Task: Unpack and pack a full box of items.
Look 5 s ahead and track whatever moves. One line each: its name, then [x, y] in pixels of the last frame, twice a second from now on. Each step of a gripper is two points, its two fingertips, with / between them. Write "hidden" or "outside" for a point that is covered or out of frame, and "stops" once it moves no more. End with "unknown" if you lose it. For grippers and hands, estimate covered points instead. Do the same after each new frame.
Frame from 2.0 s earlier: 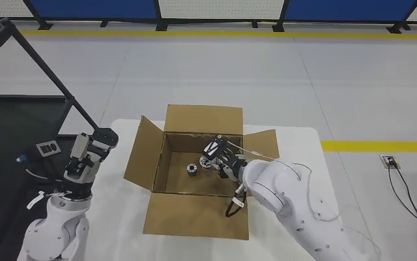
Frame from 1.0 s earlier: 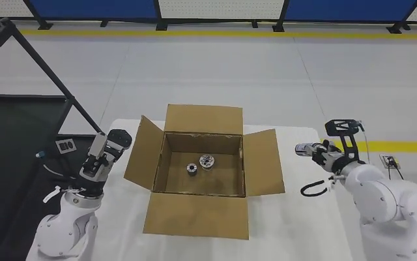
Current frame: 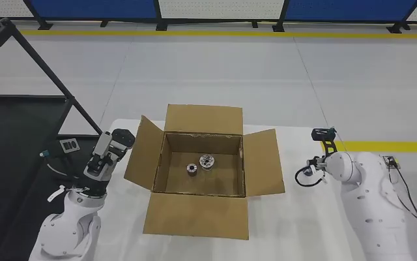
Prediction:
large silver flanged part: [207, 162] [207, 162] [207, 162] [207, 162] [207, 162] [207, 162] [207, 162] [207, 162] [205, 159] [221, 155] [249, 150]
robot's left gripper: [127, 131]/[106, 134] [130, 130]/[109, 133] [128, 130]/[106, 134] [102, 129]/[73, 135] [79, 138]/[42, 147] [87, 139]/[50, 148] [85, 140]/[47, 149] [83, 140]/[45, 150] [91, 139]/[56, 146] [102, 135]/[73, 140] [109, 135]/[81, 140]
robot's right gripper: [310, 161]/[321, 162] [309, 162]/[321, 163] [302, 150]/[340, 154] [248, 145]/[289, 126] [196, 166]/[224, 139] [191, 171]/[218, 148] [196, 172]/[221, 150] [202, 167]/[215, 154] [202, 163]/[211, 155] [198, 161]/[207, 152] [221, 156]/[234, 145]

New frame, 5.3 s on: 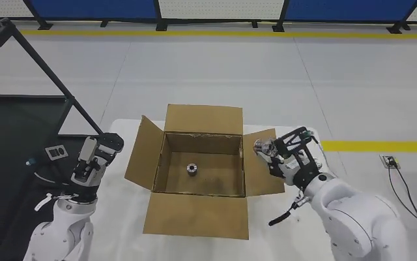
large silver flanged part: [264, 147] [305, 170] [307, 188] [309, 191] [311, 190] hidden hidden hidden [311, 189] stops
robot's left gripper: [116, 134]/[90, 139] [119, 131]/[94, 135] [119, 130]/[93, 134] [119, 130]/[93, 134] [119, 130]/[93, 134] [119, 130]/[93, 134] [116, 131]/[90, 135] [93, 139]/[58, 146] [76, 147]/[34, 157] stops
robot's right gripper: [259, 151]/[275, 143] [304, 178]/[320, 176] [302, 189]/[316, 188] [303, 189]/[318, 189] [305, 188]/[319, 189] [300, 187]/[327, 188] [301, 156]/[344, 157] [225, 177]/[261, 145] [181, 177]/[209, 149] [178, 175]/[205, 152] [179, 176]/[205, 155]

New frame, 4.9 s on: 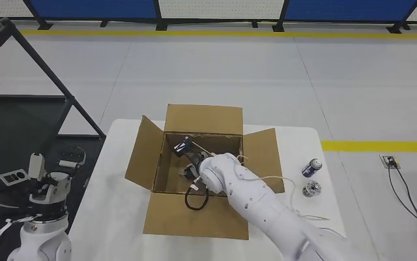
small metal cylinder: [192, 170] [190, 166] [184, 156] [202, 151] [260, 152] [299, 178] [297, 196] [295, 196] stops
robot's right gripper: [179, 176]/[206, 155] [188, 170]/[195, 165] [181, 157]/[186, 152] [192, 157]/[199, 151] [263, 149]/[272, 145] [298, 179]/[307, 177] [296, 196]/[304, 194] [293, 195]/[301, 193] [290, 191]/[298, 190] [281, 190]/[310, 186] [282, 184]/[316, 178]

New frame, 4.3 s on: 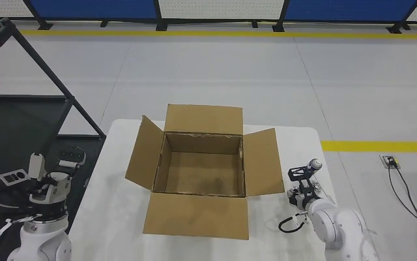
robot's right gripper: [286, 192]/[302, 189] [278, 185]/[314, 180] [280, 190]/[305, 181] [278, 180]/[286, 175] [275, 172]/[277, 171] [272, 168]/[272, 168] [273, 172]/[273, 171] [271, 173]/[271, 173] [287, 182]/[302, 170] [288, 184]/[306, 171] [286, 207]/[311, 179]

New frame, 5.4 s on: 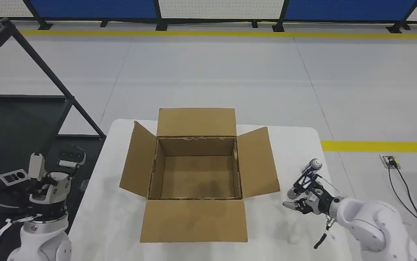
small metal cylinder: [293, 194] [293, 194] [293, 194] [294, 189] [286, 169] [257, 157] [205, 158] [182, 162] [184, 162] hidden hidden
robot's left gripper: [76, 147]/[34, 156] [76, 147]/[34, 156] [76, 147]/[34, 156] [76, 147]/[34, 156] [76, 147]/[34, 156] [64, 152]/[17, 162] [52, 160]/[1, 173] stops
robot's right gripper: [283, 205]/[306, 179] [281, 203]/[304, 180] [281, 198]/[297, 182] [290, 184]/[295, 180] [302, 156]/[309, 153] [256, 155]/[264, 149] [196, 158]/[203, 151] [180, 163]/[186, 156] [180, 162]/[186, 156] [175, 164]/[179, 158] [176, 164]/[181, 159]

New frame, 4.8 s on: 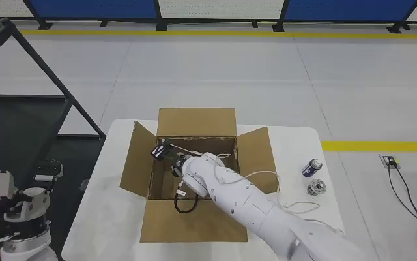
robot's right gripper: [175, 164]/[179, 159] [180, 164]/[185, 159] [182, 166]/[189, 160] [171, 171]/[191, 152] [162, 171]/[187, 145] [156, 167]/[182, 140] [157, 171]/[188, 141] [157, 172]/[188, 142] [185, 159]/[221, 131] [289, 164]/[338, 162] [305, 183]/[346, 190]

